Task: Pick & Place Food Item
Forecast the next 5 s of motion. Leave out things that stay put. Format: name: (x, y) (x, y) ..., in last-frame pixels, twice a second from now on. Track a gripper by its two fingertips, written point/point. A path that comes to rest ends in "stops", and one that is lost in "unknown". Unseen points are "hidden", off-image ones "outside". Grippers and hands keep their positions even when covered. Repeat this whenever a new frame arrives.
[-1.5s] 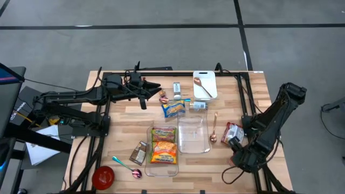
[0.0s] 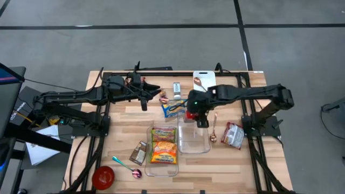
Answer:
robot's left gripper: (160, 87)/(161, 90) (160, 88)/(161, 91) (160, 88)/(161, 91) (160, 88)/(161, 91) (160, 88)/(161, 91) (160, 89)/(161, 93) (153, 119)/(153, 121) (135, 139)/(136, 141) (138, 139)/(138, 142) (141, 138)/(139, 144) (146, 141)/(144, 146)
robot's right gripper: (193, 118)/(192, 111) (189, 122)/(188, 114) (188, 122)/(188, 115) (188, 122)/(187, 114) (188, 118)/(188, 109) (193, 111)/(196, 102) (203, 101)/(206, 93) stops

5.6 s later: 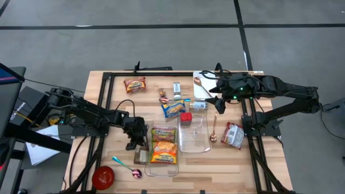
brown snack packet: (141, 154) (139, 155) (135, 147) (145, 132) (154, 117) (161, 110) (164, 107) (163, 106) (164, 105) (168, 107) (178, 108)
robot's left gripper: (143, 144)/(143, 146) (140, 146)/(140, 146) (135, 137)/(134, 137) (139, 123)/(139, 124) (149, 107)/(149, 107) (156, 106)/(156, 106) (157, 101)/(157, 101) (157, 101)/(157, 101) (157, 101)/(157, 101) (157, 101)/(157, 101) (156, 105)/(156, 106)
robot's right gripper: (205, 100)/(209, 92) (205, 100)/(209, 91) (205, 100)/(209, 91) (201, 96)/(204, 86) (190, 95)/(191, 82) (181, 106)/(178, 95) (175, 109)/(172, 100) (173, 112)/(169, 103) (171, 110)/(169, 105) (170, 102)/(170, 102) (185, 98)/(185, 98)

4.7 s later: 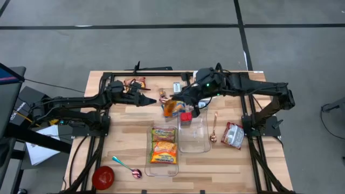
brown snack packet: (170, 108) (184, 108) (195, 108) (198, 112) (197, 121) (197, 123) (198, 122) (198, 118) (197, 115) stops
robot's right gripper: (173, 98)/(172, 98) (192, 101)/(192, 101) (196, 107)/(196, 107) (199, 113)/(199, 113) (197, 116)/(197, 116) (196, 114)/(196, 114) (199, 116)/(199, 116) (196, 113)/(196, 113) (198, 109)/(198, 109) stops

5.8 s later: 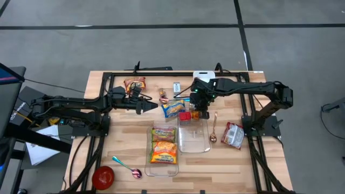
robot's right gripper: (195, 110)/(195, 107) (198, 99)/(199, 93) (218, 103)/(219, 98) (230, 118)/(232, 114) (228, 126)/(230, 122) (228, 122)/(230, 120) (229, 125)/(231, 122) stops

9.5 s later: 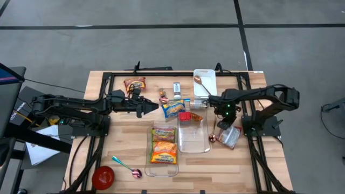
red ramen packet: (229, 136) (227, 131) (220, 121) (204, 110) (190, 109) (189, 109) (191, 111) (195, 114) (198, 124) (190, 125) (185, 125)
robot's left gripper: (159, 105)/(159, 107) (159, 104)/(159, 106) (158, 100)/(158, 102) (168, 89)/(169, 95) (181, 90)/(183, 96) (187, 94)/(189, 100) (188, 95)/(188, 101) (185, 94)/(183, 100) (185, 94)/(182, 100) (184, 98)/(180, 104) (182, 104)/(176, 109)
robot's right gripper: (229, 127)/(229, 127) (229, 125)/(229, 125) (224, 118)/(224, 118) (209, 107)/(209, 107) (195, 103)/(195, 103) (194, 102)/(194, 102) (194, 102)/(194, 102) (200, 107)/(200, 107) (202, 118)/(202, 118) (194, 121)/(194, 121) (189, 118)/(189, 118)

